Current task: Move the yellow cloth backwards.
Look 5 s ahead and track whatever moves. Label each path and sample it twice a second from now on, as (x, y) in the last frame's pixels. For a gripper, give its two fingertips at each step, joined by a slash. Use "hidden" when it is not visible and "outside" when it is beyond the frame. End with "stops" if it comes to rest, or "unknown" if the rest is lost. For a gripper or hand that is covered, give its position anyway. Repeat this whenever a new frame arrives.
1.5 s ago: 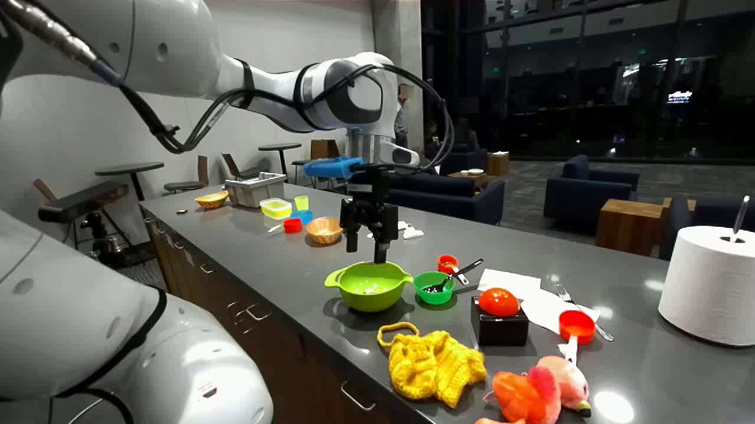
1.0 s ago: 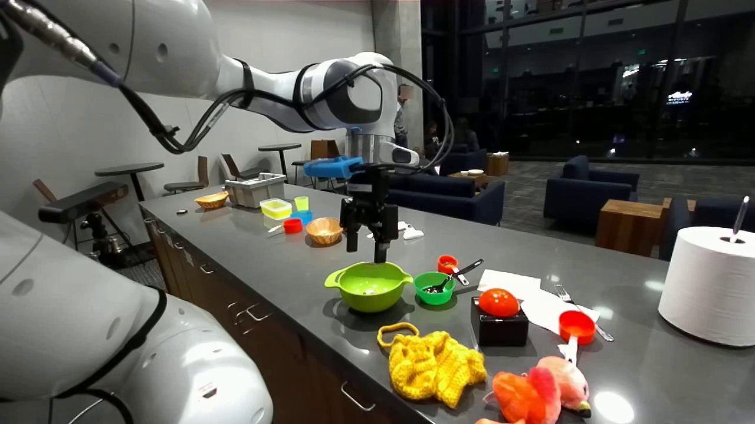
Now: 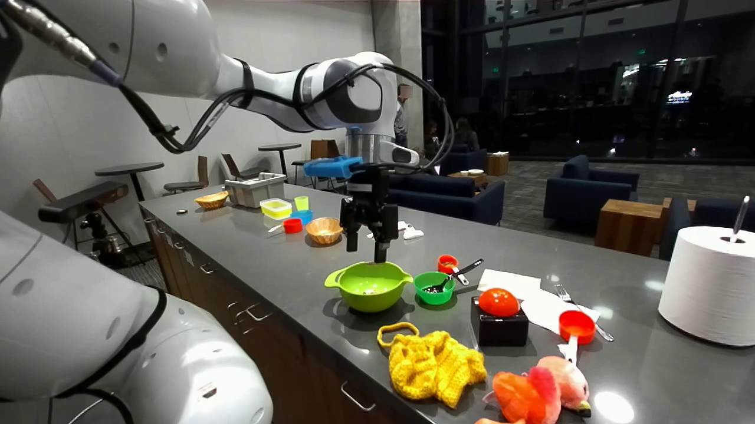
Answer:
gripper: (380, 263)/(354, 252) (380, 263)/(354, 252) (380, 263)/(353, 252) (381, 265)/(354, 254) (389, 278)/(364, 263) (394, 299)/(373, 280) (394, 301)/(373, 282) (406, 312)/(386, 290) (422, 336)/(405, 305) (429, 353)/(415, 318) (440, 365)/(426, 331)

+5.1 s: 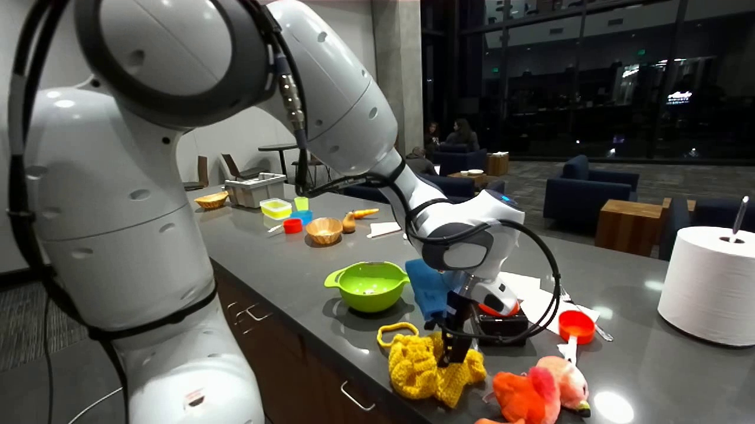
yellow knitted cloth: (434, 365) (434, 365) (434, 365) (437, 362) (439, 359) (442, 339) (436, 301) (445, 272) (461, 273) (478, 274) (490, 277)
gripper: (441, 365)/(428, 331) (448, 368)/(435, 335) (442, 360)/(434, 341) (442, 340)/(441, 338) (447, 334)/(446, 332) (439, 310)/(438, 308) (433, 267)/(432, 266) (442, 233)/(440, 232) (462, 211)/(460, 210) (476, 218)/(474, 217) (501, 251)/(499, 250)

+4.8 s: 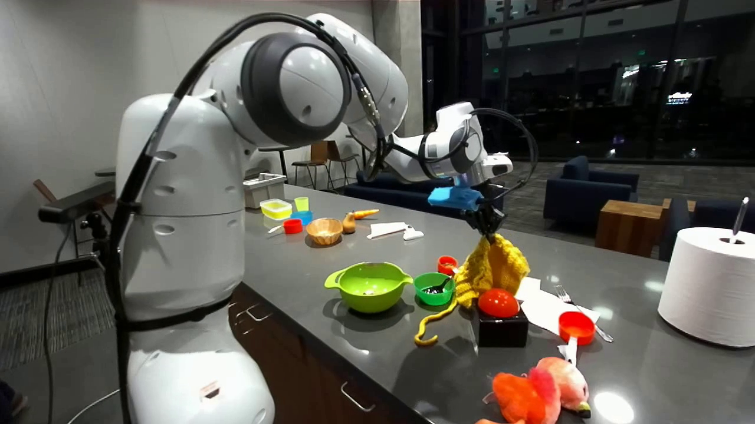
yellow knitted cloth: (488, 274) (492, 281) (495, 288) stops
gripper: (491, 242)/(489, 241) (508, 259)/(505, 258) (508, 259)/(489, 254) (494, 265)/(464, 255) (454, 295)/(426, 274) (420, 341)/(387, 313) (397, 341)/(363, 312) (397, 342)/(363, 313) (416, 329)/(383, 306) (426, 325)/(396, 308) (432, 341)/(402, 328)

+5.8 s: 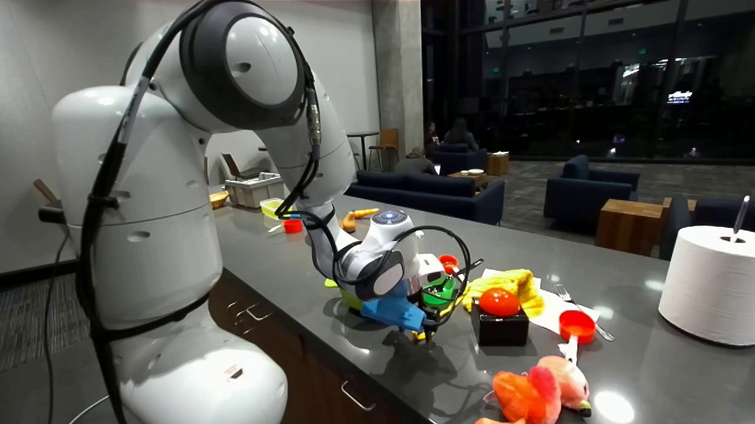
gripper: (428, 337)/(403, 329) (413, 331)/(403, 329) (413, 327)/(412, 327) (427, 306)/(426, 306) (432, 283)/(431, 282) (441, 260)/(440, 260) (444, 250)/(443, 249) (446, 245)/(439, 244) (448, 249)/(427, 245) (417, 276)/(390, 266) (387, 281)/(363, 269)

